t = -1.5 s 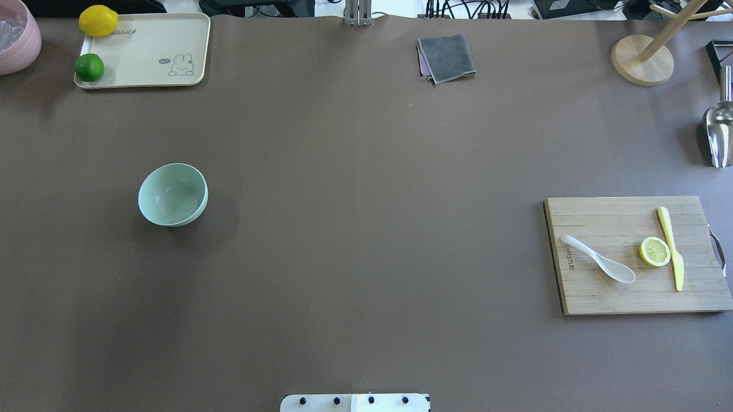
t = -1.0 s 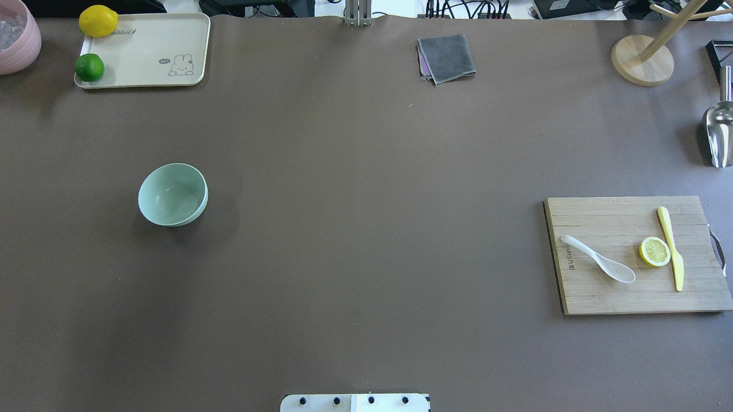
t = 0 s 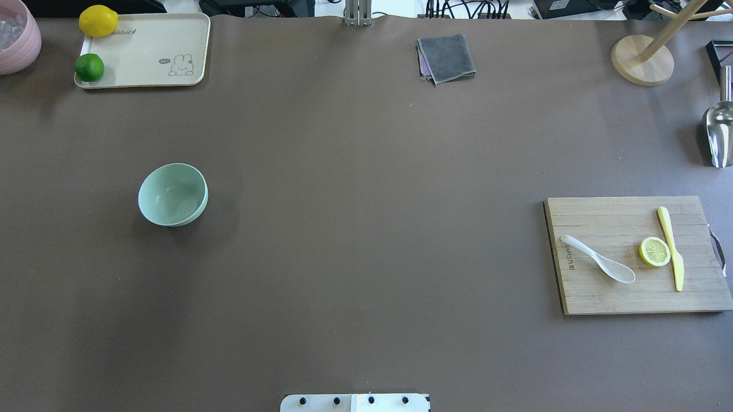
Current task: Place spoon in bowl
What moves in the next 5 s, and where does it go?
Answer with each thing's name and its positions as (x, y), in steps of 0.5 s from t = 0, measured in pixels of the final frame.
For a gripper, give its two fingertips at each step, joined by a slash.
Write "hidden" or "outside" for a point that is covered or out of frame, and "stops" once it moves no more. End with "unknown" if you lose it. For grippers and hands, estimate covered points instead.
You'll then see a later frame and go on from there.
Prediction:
light green bowl: (173, 195) (173, 195) (173, 195) (173, 195) (173, 195) (173, 195) (173, 195) (173, 195) (173, 195) (174, 194) (188, 188)
robot's left gripper: outside outside outside outside outside outside (52, 144)/(91, 143) (110, 167)/(146, 168) (127, 186)/(162, 188) (138, 193)/(161, 195) (161, 189)/(162, 189)
robot's right gripper: outside outside outside outside outside (721, 147)/outside (678, 150)/(707, 133) (648, 160)/(675, 141) (630, 173)/(656, 153) (625, 179)/(651, 159) (617, 189)/(641, 168)

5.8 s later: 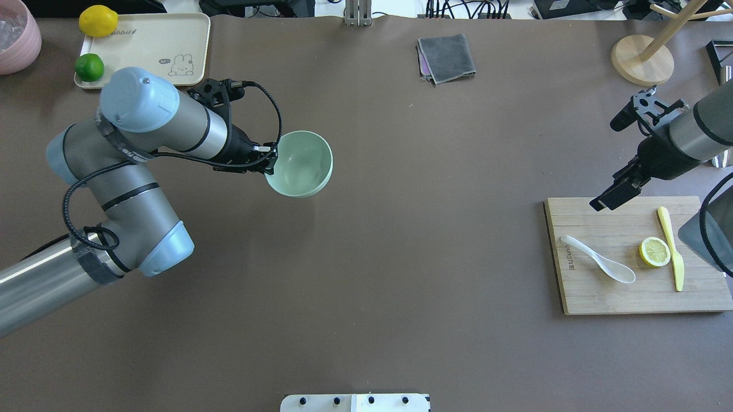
light green bowl: (299, 164) (340, 181) (349, 189) (354, 195) stops
white spoon: (602, 261) (602, 261) (602, 261) (602, 261) (602, 261) (602, 261) (602, 261) (603, 261) (605, 262) (599, 259) (544, 234)
robot's left gripper: (269, 170)/(271, 169) (310, 186)/(312, 186) (321, 192)/(325, 192) (305, 166)/(338, 162) (289, 150)/(331, 145) (287, 148)/(329, 143) (285, 145)/(327, 140) (285, 144)/(327, 139) (285, 145)/(327, 140) (284, 144)/(326, 139) (241, 118)/(283, 119)
robot's right gripper: (594, 206)/(616, 180) (583, 218)/(603, 191) (579, 224)/(598, 196) (580, 238)/(599, 209) (580, 256)/(596, 225) (584, 260)/(599, 232) (582, 257)/(594, 236) (579, 259)/(590, 240) (579, 256)/(587, 243) (582, 252)/(586, 246) (526, 221)/(532, 216)

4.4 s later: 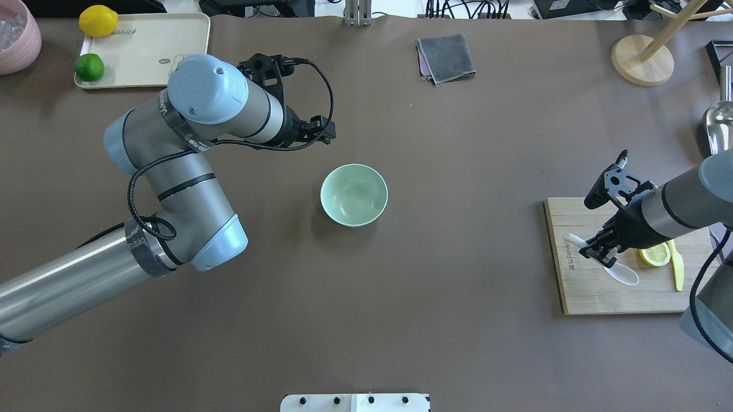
white spoon: (607, 262) (551, 237) (496, 216) (442, 202) (388, 188) (360, 185) stops
robot's left gripper: (285, 144)/(327, 139) (253, 124)/(295, 124) (161, 87)/(204, 90) (92, 73)/(137, 78) (56, 69)/(103, 81) (50, 70)/(97, 83) (50, 70)/(97, 82) (31, 68)/(80, 81) outside outside outside
robot's right gripper: (583, 253)/(586, 247) (537, 226)/(542, 222) (460, 179)/(467, 177) (394, 135)/(402, 134) (365, 153)/(373, 152) (356, 168)/(363, 167) (333, 158)/(363, 157) (420, 104)/(461, 100) (571, 95)/(609, 81) (677, 109)/(715, 95) outside

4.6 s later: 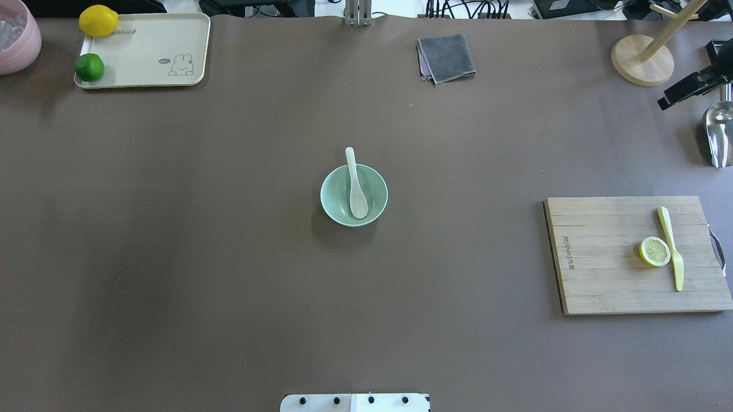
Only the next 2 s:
robot's right gripper: (690, 113)/(728, 99) outside outside outside outside

